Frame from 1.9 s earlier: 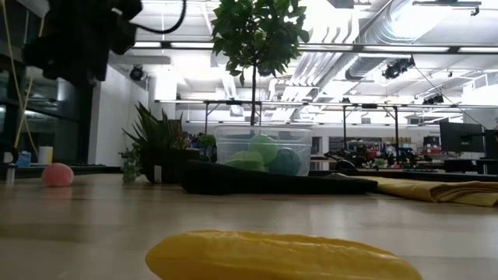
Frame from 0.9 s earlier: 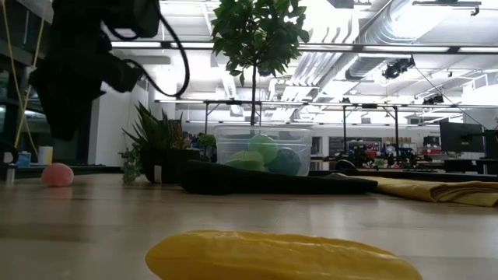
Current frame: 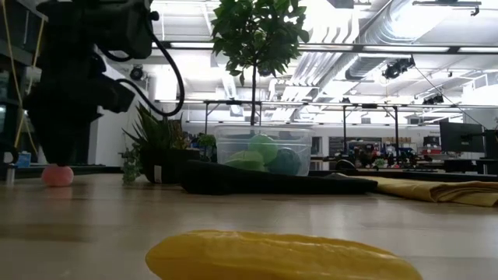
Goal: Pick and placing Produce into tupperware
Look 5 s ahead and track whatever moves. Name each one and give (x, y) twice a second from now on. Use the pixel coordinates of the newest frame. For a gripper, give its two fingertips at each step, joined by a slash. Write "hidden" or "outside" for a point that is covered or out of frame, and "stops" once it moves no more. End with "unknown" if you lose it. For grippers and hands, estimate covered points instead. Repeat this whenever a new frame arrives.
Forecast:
pink peach: (58, 175) (58, 175) (58, 175) (58, 175) (58, 175) (54, 175) (63, 166) (80, 149) (160, 81) (221, 47) (245, 36)
robot's left gripper: (49, 155)/(58, 157) (60, 156)/(70, 157) (45, 163)/(53, 166) (52, 168)/(61, 169) (54, 169)/(61, 169) (53, 169)/(58, 169) (37, 168)/(40, 166) (62, 153)/(68, 140) (162, 79)/(165, 50) (226, 44)/(228, 18) (249, 33)/(251, 12)

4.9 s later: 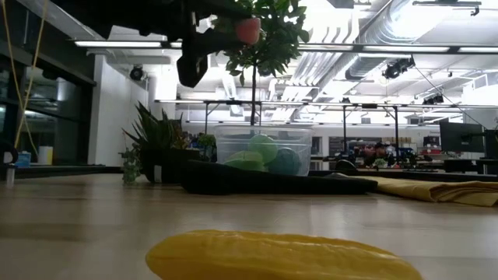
pink peach: (245, 31) (247, 54) (237, 76) (228, 98) (229, 108) (234, 115) (237, 116) (230, 147) (228, 155) stops
robot's left gripper: (248, 29)/(250, 7) (247, 53)/(251, 38) (234, 88)/(238, 81) (226, 95)/(230, 91) (227, 117)/(232, 113) (233, 115)/(239, 111) (237, 114)/(242, 108) (237, 114)/(245, 104) (242, 94)/(244, 83) (216, 23)/outside outside

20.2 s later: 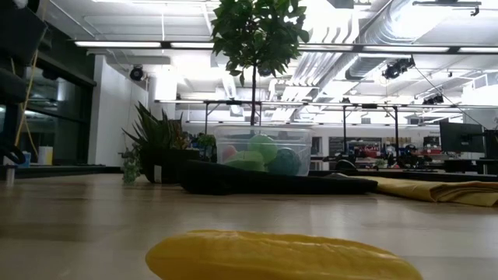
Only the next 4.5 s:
small red fruit: hidden hidden hidden hidden hidden hidden hidden (91, 112) (190, 97) (261, 84)
robot's left gripper: outside outside outside outside outside outside outside (112, 102)/(112, 102) (220, 78)/(220, 78) (280, 75)/(280, 75)

